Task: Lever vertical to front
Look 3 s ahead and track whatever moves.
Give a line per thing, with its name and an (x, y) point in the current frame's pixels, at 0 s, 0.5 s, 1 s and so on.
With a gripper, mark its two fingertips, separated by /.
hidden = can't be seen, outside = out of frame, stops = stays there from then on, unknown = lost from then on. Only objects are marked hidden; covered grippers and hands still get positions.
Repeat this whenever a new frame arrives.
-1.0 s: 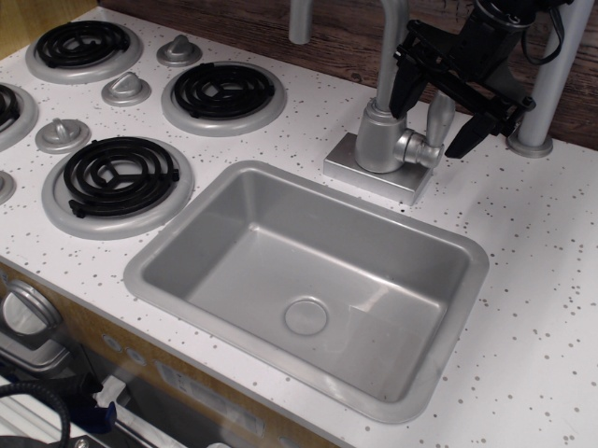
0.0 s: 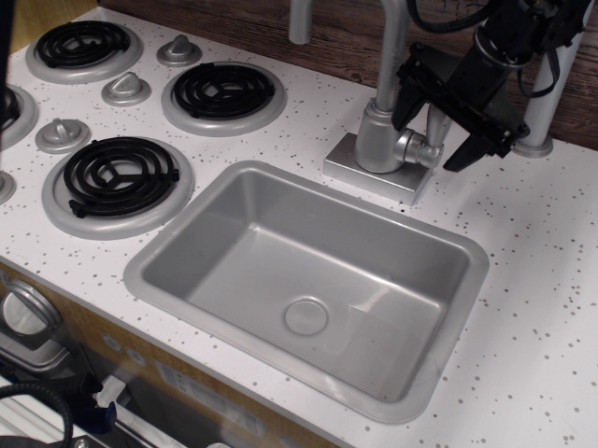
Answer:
silver faucet lever: (436, 129) (436, 129) (436, 129) (434, 131) (424, 146) (423, 149) (414, 177)
black robot gripper: (398, 128)/(448, 169) (402, 108)/(452, 149) (411, 99)/(445, 128) (416, 109)/(444, 129) (404, 142)/(431, 158) (402, 148)/(430, 163) (384, 206)/(411, 220)

